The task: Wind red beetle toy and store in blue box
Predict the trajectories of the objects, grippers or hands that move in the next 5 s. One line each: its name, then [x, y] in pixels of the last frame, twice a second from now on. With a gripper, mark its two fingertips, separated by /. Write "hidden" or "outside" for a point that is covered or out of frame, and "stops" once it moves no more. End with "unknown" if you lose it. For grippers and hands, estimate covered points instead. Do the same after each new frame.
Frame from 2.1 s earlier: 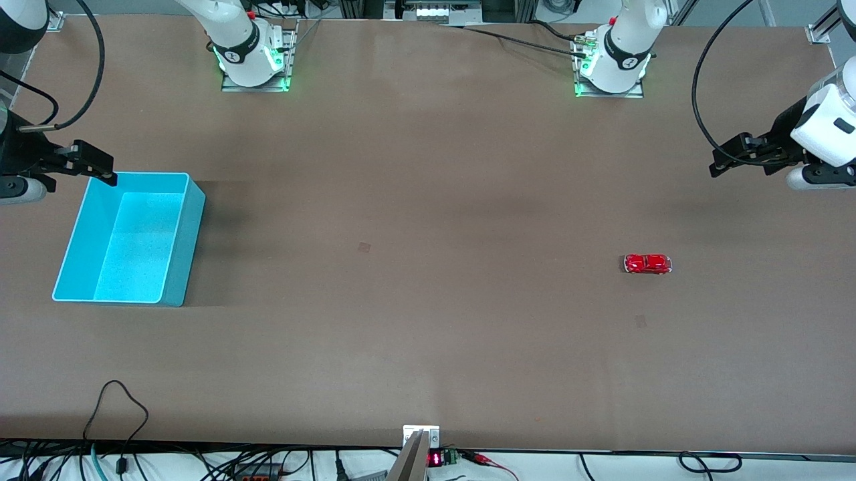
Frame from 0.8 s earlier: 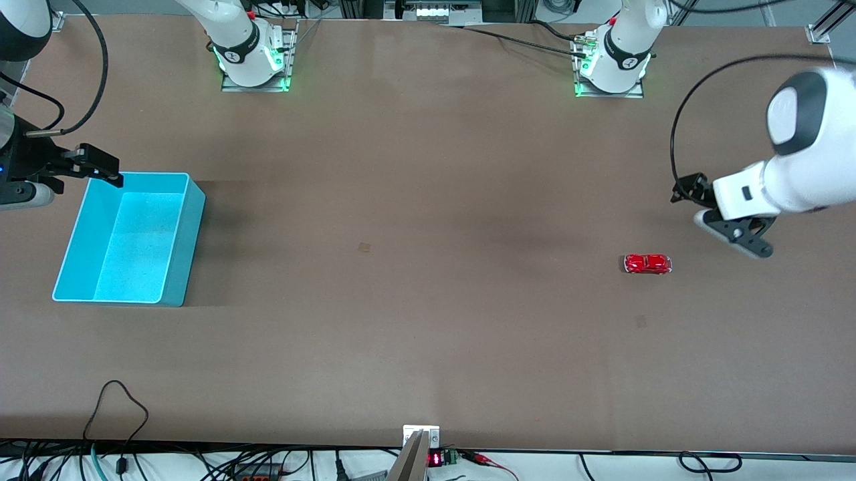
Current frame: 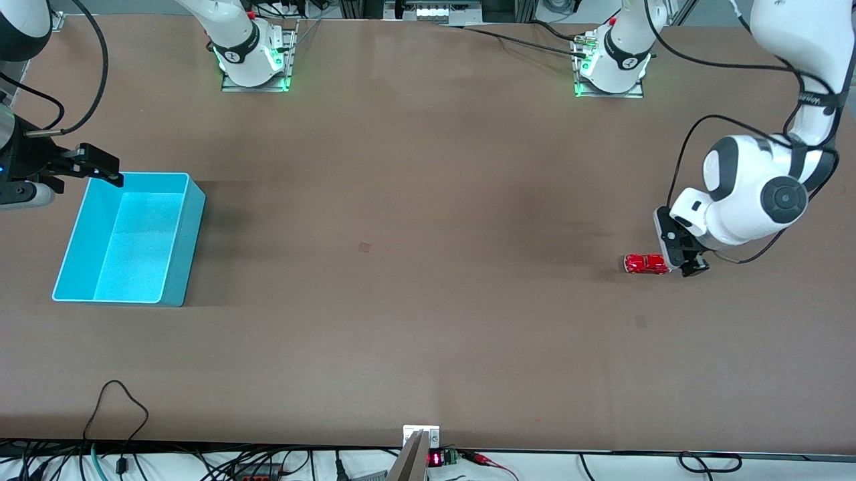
red beetle toy car: [647, 265] [647, 265] [647, 265] [647, 265] [647, 265] [647, 263] [649, 262] [670, 262] [697, 260] [662, 258] [532, 256]
robot's left gripper: [663, 229]/[673, 265] [658, 238]/[662, 273] [650, 243]/[655, 276] [647, 243]/[651, 271] [647, 247]/[650, 271] [647, 251]/[649, 269] [648, 253]/[649, 268] [665, 253]/[667, 268] [710, 252]/[712, 268] [698, 236]/[695, 270] [693, 230]/[691, 269]
robot's right gripper: [65, 187]/[119, 182] [65, 187]/[119, 182] [74, 192]/[127, 186] [121, 196]/[168, 187] [153, 215]/[195, 208] [179, 223]/[218, 216] [185, 226]/[223, 219] [190, 228]/[228, 220] stops

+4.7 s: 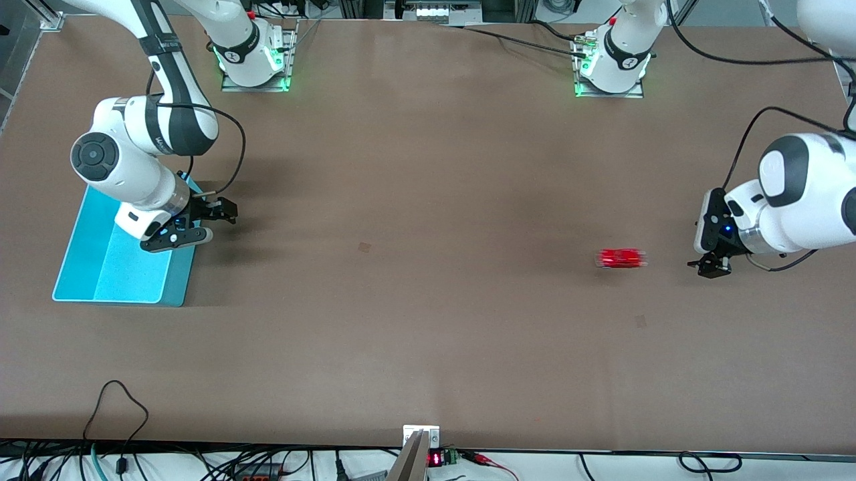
red beetle toy car: [622, 258] [454, 255] [284, 252] [225, 251] [225, 251] [229, 254] [235, 258] [236, 261] [172, 253] [113, 225] [130, 222]
robot's left gripper: [698, 227]/[691, 263] [680, 232]/[687, 273] [664, 255]/[698, 286] [699, 270]/[746, 278] [718, 236]/[767, 236] [728, 205]/[779, 204] [738, 197]/[789, 195] [738, 192]/[790, 190] stops
robot's right gripper: [193, 228]/[230, 220] [198, 231]/[233, 215] [207, 235]/[235, 208] [200, 243]/[220, 211] [206, 265]/[216, 231] [220, 268]/[229, 236] [223, 263]/[228, 246] [234, 269]/[244, 253] [156, 258]/[174, 248] [105, 227]/[124, 225] [127, 222]/[145, 222]

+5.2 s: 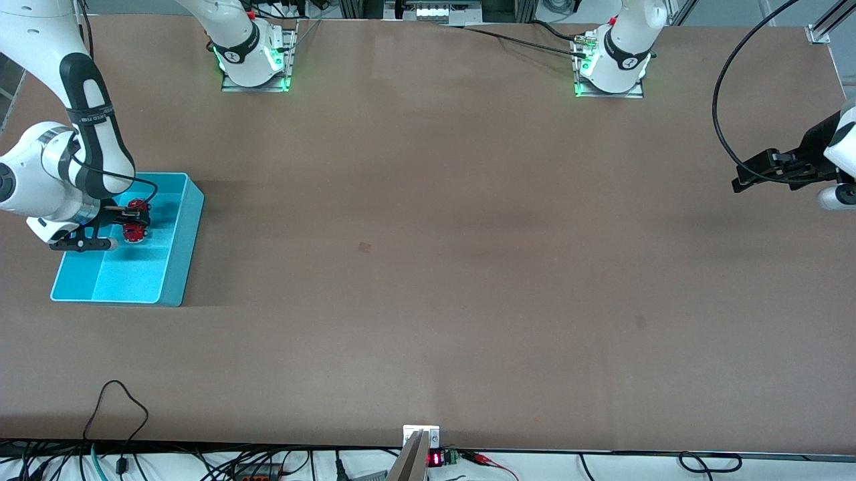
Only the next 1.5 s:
robot's right gripper: [128, 222]/[146, 222] [106, 230]/[144, 227] [56, 211]/[104, 203] [53, 167]/[107, 162]

